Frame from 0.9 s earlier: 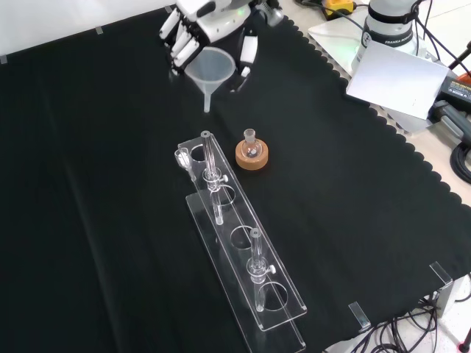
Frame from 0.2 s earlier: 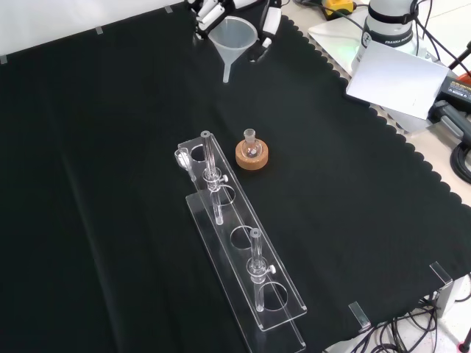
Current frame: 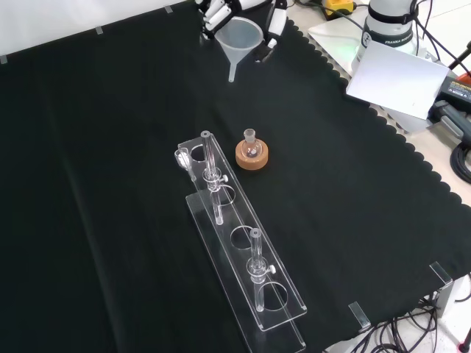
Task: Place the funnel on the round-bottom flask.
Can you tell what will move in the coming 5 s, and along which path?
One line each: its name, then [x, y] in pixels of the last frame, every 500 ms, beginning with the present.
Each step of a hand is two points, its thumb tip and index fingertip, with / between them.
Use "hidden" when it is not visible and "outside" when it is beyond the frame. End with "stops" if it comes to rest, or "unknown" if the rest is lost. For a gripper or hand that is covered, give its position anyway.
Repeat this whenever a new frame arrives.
translucent plastic funnel: [238, 42] [247, 56] [248, 74] [249, 89] [247, 96] [248, 99] [248, 101] [250, 104] [251, 108] [251, 110] [251, 113]
white and black five-fingered robot hand: [259, 60]/[208, 40] [266, 74]/[219, 54] [267, 90]/[223, 74] [266, 104]/[223, 90] [266, 110]/[222, 98] [266, 113]/[223, 101] [266, 115]/[223, 104] [267, 118]/[225, 106] [269, 121]/[226, 110] [269, 123]/[226, 112] [269, 126]/[226, 116]

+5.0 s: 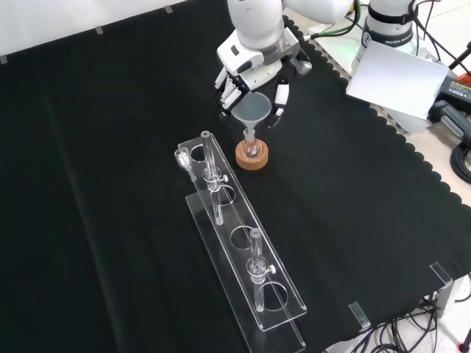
white and black five-fingered robot hand: [269, 126]/[226, 116] [270, 128]/[227, 118] [270, 130]/[227, 121] [269, 129]/[227, 121] [266, 128]/[224, 120] [267, 130]/[224, 123] [271, 132]/[226, 126] [275, 131]/[224, 124] [279, 130]/[220, 120] [278, 118]/[215, 104] [272, 89]/[207, 71]

